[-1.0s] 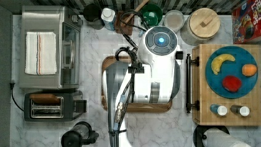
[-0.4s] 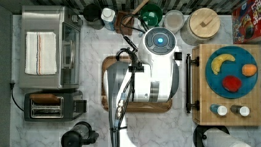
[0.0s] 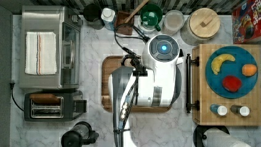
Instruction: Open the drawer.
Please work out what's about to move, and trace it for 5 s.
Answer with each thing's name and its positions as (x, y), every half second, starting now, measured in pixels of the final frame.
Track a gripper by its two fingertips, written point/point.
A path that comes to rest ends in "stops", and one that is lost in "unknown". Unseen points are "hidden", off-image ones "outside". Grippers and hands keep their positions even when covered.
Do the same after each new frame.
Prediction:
wooden drawer with black handle: (220, 84) (220, 84) (220, 84) (220, 84) (220, 84) (220, 84) (220, 84) (218, 84) (213, 84) (198, 84) (184, 84)
gripper: (158, 73)/(140, 64) (172, 77)/(152, 74) (190, 77)/(170, 76) (200, 80)/(180, 78) (200, 79)/(181, 78) (198, 77)/(180, 77) (193, 84)/(175, 84) (191, 85)/(174, 82) (188, 84)/(171, 81) (170, 83)/(153, 81) (149, 82)/(133, 82)

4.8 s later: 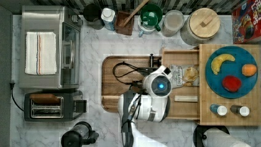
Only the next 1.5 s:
wooden drawer with black handle: (186, 84) (181, 84) stops
gripper: (155, 82)/(139, 82) (149, 84)/(133, 83) stops

